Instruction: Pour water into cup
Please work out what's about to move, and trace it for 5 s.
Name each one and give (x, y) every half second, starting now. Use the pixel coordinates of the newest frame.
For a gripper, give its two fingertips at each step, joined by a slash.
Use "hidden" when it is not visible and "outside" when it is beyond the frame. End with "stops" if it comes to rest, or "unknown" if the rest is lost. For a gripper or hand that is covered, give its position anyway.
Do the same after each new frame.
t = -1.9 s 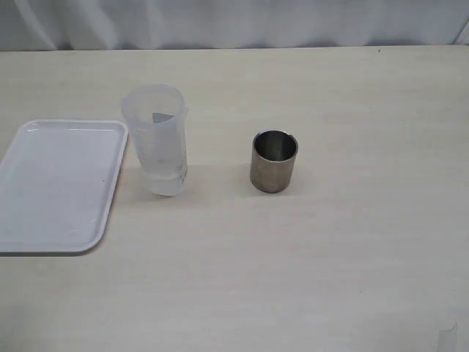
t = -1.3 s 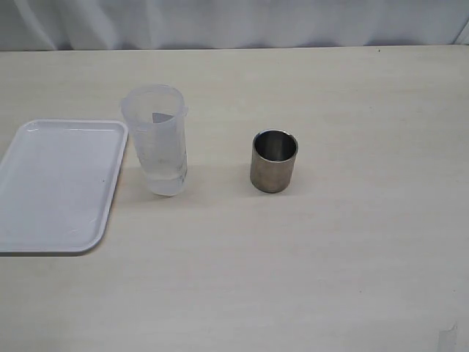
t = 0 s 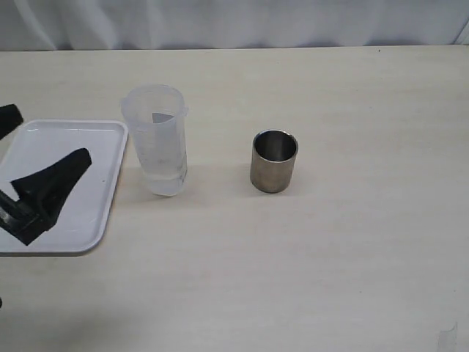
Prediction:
robot's left gripper: (22, 109)/(86, 151) (99, 133)/(138, 173) (125, 136)/(160, 169) (154, 131)/(182, 170) (165, 124)/(193, 163) stops
robot's right gripper: outside outside outside outside outside (468, 120)/outside (352, 151)/(405, 122) (293, 177)/(331, 142) (277, 173)/(309, 138) (260, 175)/(288, 140) (256, 173)/(283, 137)

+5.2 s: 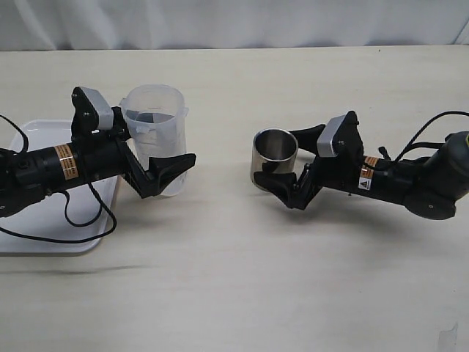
clear plastic measuring cup: (157, 139) (157, 139) (157, 139) (158, 129) (173, 94) (217, 100) (232, 102) (229, 101) (230, 99) (233, 97) (236, 95)
robot's left gripper: (163, 122)/(193, 160) (163, 122)/(193, 160) (166, 124)/(190, 155) (167, 119)/(189, 147) (187, 77)/(210, 104) (237, 87)/(255, 124) (236, 86)/(250, 126) (236, 81)/(248, 123) (240, 75)/(249, 119) (238, 70)/(245, 114) (244, 72)/(250, 116)
robot's right gripper: (256, 175)/(282, 138) (259, 172)/(278, 144) (258, 174)/(276, 146) (258, 175)/(276, 146) (258, 175)/(276, 146) (258, 175)/(276, 146) (258, 175)/(276, 146) (258, 175)/(276, 146) (258, 175)/(276, 146) (258, 175)/(276, 146) (256, 171)/(272, 140)

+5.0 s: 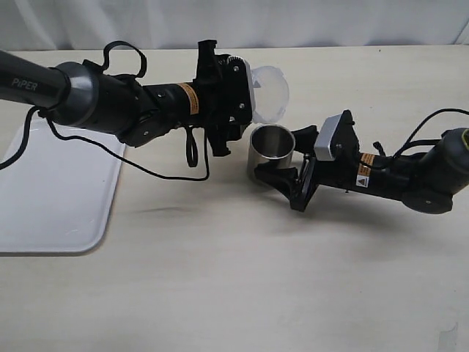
clear plastic measuring cup: (236, 95) (238, 93) (239, 90) (240, 86) (243, 79) (245, 75) (248, 67) (252, 66) (253, 66) (253, 72) (246, 75)
robot's left gripper: (244, 72)/(250, 116) (248, 69)/(249, 114) (250, 65)/(246, 110) (253, 64)/(245, 108) (260, 55)/(246, 96) (263, 54)/(246, 92) (268, 50)/(248, 85) (276, 48)/(254, 82) (276, 48)/(254, 81) (274, 52)/(252, 85) (278, 60)/(256, 95)

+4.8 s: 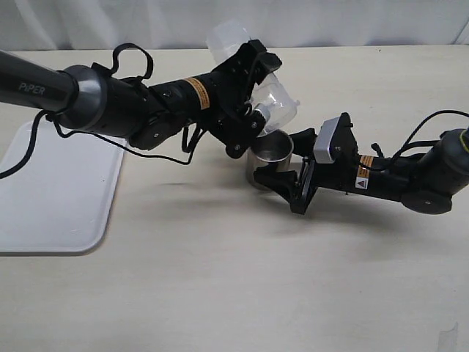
clear plastic measuring cup: (254, 78) (235, 70) (146, 51) (58, 32) (5, 33) (7, 46) (9, 55) stops
robot's left gripper: (276, 61)/(252, 94) (235, 42)/(248, 87) (139, 3)/(181, 24) outside outside/(19, 23) outside/(31, 47) outside/(33, 51) outside/(36, 54) outside/(32, 56) outside/(11, 43) outside

